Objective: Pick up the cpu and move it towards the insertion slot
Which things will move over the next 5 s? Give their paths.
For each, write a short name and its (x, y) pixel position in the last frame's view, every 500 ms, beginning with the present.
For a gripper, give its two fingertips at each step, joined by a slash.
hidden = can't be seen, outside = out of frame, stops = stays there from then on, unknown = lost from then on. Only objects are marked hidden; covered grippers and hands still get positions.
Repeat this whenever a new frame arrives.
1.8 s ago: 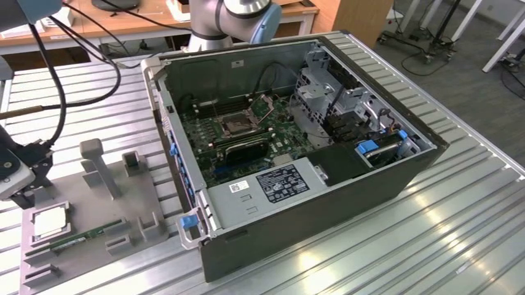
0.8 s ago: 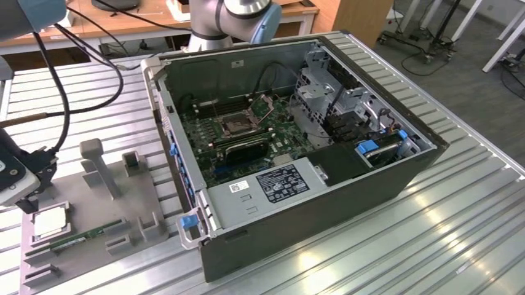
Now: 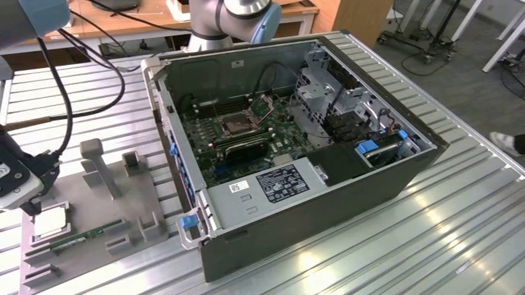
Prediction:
robot gripper: (31, 215)/(38, 212) (32, 215)/(39, 213) (33, 216)/(39, 214) (34, 217)/(40, 214) (35, 217)/(41, 215) (35, 218)/(42, 215) (35, 218)/(42, 216) (35, 218)/(42, 216) (30, 219)/(48, 214) (22, 221)/(56, 211) (14, 222)/(61, 208)

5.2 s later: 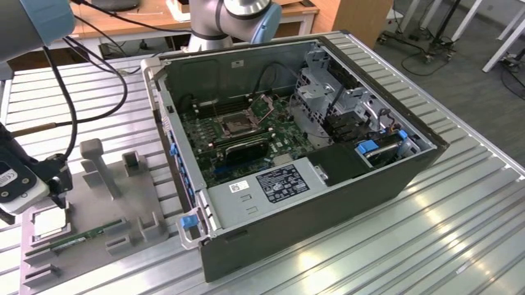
robot gripper: (11, 223)/(63, 207) (13, 224)/(64, 208) (15, 226)/(65, 210) (17, 227)/(67, 211) (18, 228)/(67, 212) (19, 228)/(68, 212) stops

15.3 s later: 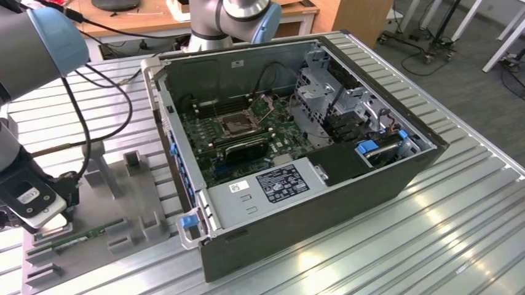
silver CPU chip: (51, 220) (50, 219) (48, 218) (46, 216) (44, 214) (42, 212) (42, 211) (41, 211) (39, 210) (37, 207) (35, 205)
robot gripper: (34, 233)/(69, 220) (33, 232)/(67, 219) (31, 230)/(66, 217) (28, 228)/(65, 215) (26, 226)/(63, 213) (24, 224)/(61, 211) (23, 224)/(61, 211) (22, 223)/(60, 210) (21, 222)/(59, 208) (18, 220)/(57, 206) (15, 217)/(55, 204)

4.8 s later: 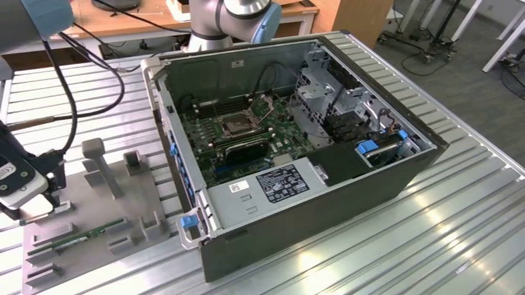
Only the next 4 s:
silver CPU chip: (36, 206) (33, 203) (30, 200) (27, 197) (26, 197) (25, 196) stops
robot gripper: (16, 218)/(56, 205) (13, 216)/(53, 202) (10, 213)/(51, 200) (7, 211)/(48, 197) (6, 210)/(47, 196) (5, 209)/(46, 195) stops

